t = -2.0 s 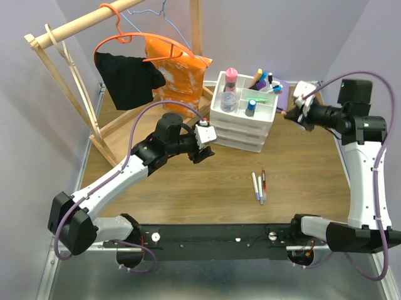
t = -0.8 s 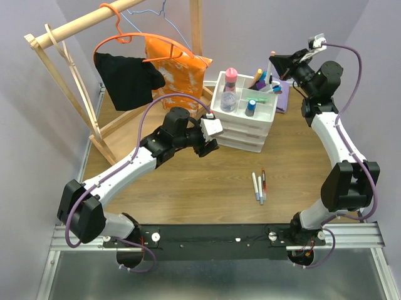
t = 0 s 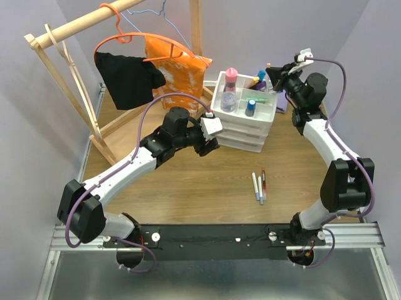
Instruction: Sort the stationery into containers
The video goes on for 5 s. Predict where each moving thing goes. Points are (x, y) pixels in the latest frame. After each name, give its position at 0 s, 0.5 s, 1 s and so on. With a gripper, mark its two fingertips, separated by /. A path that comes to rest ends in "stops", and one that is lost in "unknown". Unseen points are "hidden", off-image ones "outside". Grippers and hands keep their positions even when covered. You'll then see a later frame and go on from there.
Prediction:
white marker with peach cap: (268, 77) (271, 83) (275, 86) (276, 88) (276, 88) (276, 88) (276, 88) (276, 88) (276, 88) hidden (276, 88)
red pen with clear cap: (264, 184) (264, 184) (264, 184) (264, 184) (264, 184) (264, 184) hidden hidden (247, 130) (249, 72) (273, 58)
robot's left gripper: (215, 132)/(220, 146) (215, 132)/(220, 146) (214, 135)/(218, 149) (204, 146)/(208, 161) (194, 146)/(198, 161) (185, 141)/(192, 155) (181, 139)/(189, 153) (182, 138)/(189, 152) (188, 125)/(195, 138) (193, 122)/(200, 135) (193, 121)/(201, 135)
robot's right gripper: (269, 68)/(269, 68) (270, 68)/(276, 67) (279, 73)/(286, 70) (266, 158)/(266, 151) (262, 184)/(259, 180) (265, 188)/(262, 185) (265, 189)/(262, 187) (265, 187)/(264, 187) (244, 131)/(244, 131) (251, 59)/(251, 59) (272, 53)/(272, 53)

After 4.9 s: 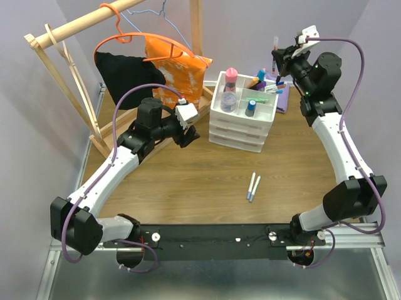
red pen with clear cap: (274, 56) (268, 67) (268, 74) (268, 77) stops
robot's left gripper: (193, 122)/(200, 135) (194, 122)/(201, 136) (195, 124)/(202, 137) (197, 123)/(204, 137) (195, 121)/(202, 135) (189, 126)/(197, 140) (181, 130)/(190, 144) (176, 129)/(185, 143) stops
robot's right gripper: (273, 51)/(274, 51) (268, 63)/(268, 63) (267, 71)/(268, 71) (268, 74)/(268, 74) (269, 70)/(278, 67) (258, 123)/(262, 114) (253, 193)/(249, 188) (257, 196)/(254, 193) (255, 196)/(252, 193) (252, 188)/(249, 184) (251, 190)/(247, 187)

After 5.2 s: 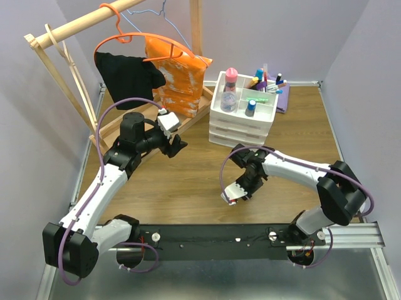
white marker with grey cap: hidden hidden hidden (244, 92) (259, 71) (270, 70) (272, 73) (271, 78) (271, 82) (270, 84) (268, 85)
robot's left gripper: (178, 129)/(187, 143) (178, 129)/(188, 142) (180, 127)/(189, 140) (191, 109)/(200, 123) (198, 112)/(206, 126) (206, 115)/(213, 129) (209, 114)/(216, 129) (208, 114)/(215, 129) (206, 117)/(213, 132) (203, 119)/(210, 135) (187, 131)/(195, 146)
robot's right gripper: (250, 191)/(247, 188) (253, 196)/(250, 192) (241, 180)/(240, 180) (233, 107)/(233, 106) (260, 58)/(260, 58) (272, 61)/(273, 61) (272, 71)/(273, 70) (272, 72)/(273, 72) (269, 77)/(274, 76) (271, 75)/(279, 71) (252, 179)/(249, 171)

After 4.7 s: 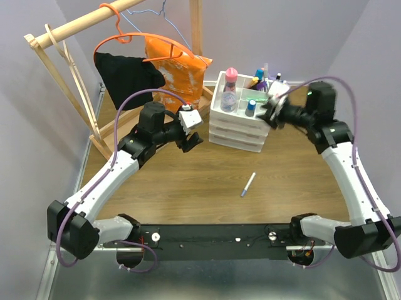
white marker with blue cap: (248, 185) (248, 185) hidden hidden hidden (225, 87) (256, 57) (269, 70) (274, 79) (270, 80) (268, 78)
robot's left gripper: (196, 124)/(203, 140) (183, 131)/(191, 146) (176, 132)/(185, 146) (176, 131)/(186, 145) (177, 127)/(187, 141) (189, 125)/(193, 143) (193, 130)/(195, 148) (199, 116)/(202, 136) (201, 118)/(205, 137) stops
robot's right gripper: (256, 117)/(259, 109) (251, 187)/(246, 180) (249, 188)/(244, 184) (247, 190)/(244, 187) (210, 143)/(210, 143) (225, 68)/(225, 68) (263, 51)/(263, 51) (279, 62)/(279, 62) (275, 73)/(275, 73) (271, 76)/(272, 76) (268, 77)/(274, 77)

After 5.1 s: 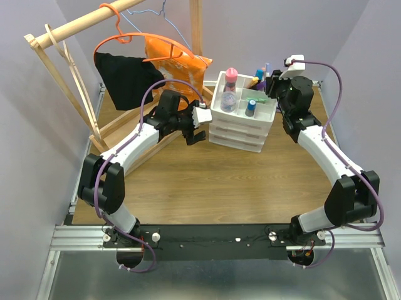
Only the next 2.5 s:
robot's left gripper: (202, 118)/(206, 138) (203, 118)/(207, 138) (195, 107)/(207, 124) (187, 117)/(202, 130) (205, 113)/(205, 113) (214, 118)/(214, 118)
robot's right gripper: (268, 78)/(274, 77) (269, 75)/(277, 75) (310, 84)/(333, 90) (300, 129)/(322, 137) (303, 136)/(325, 145) (301, 141)/(323, 149)

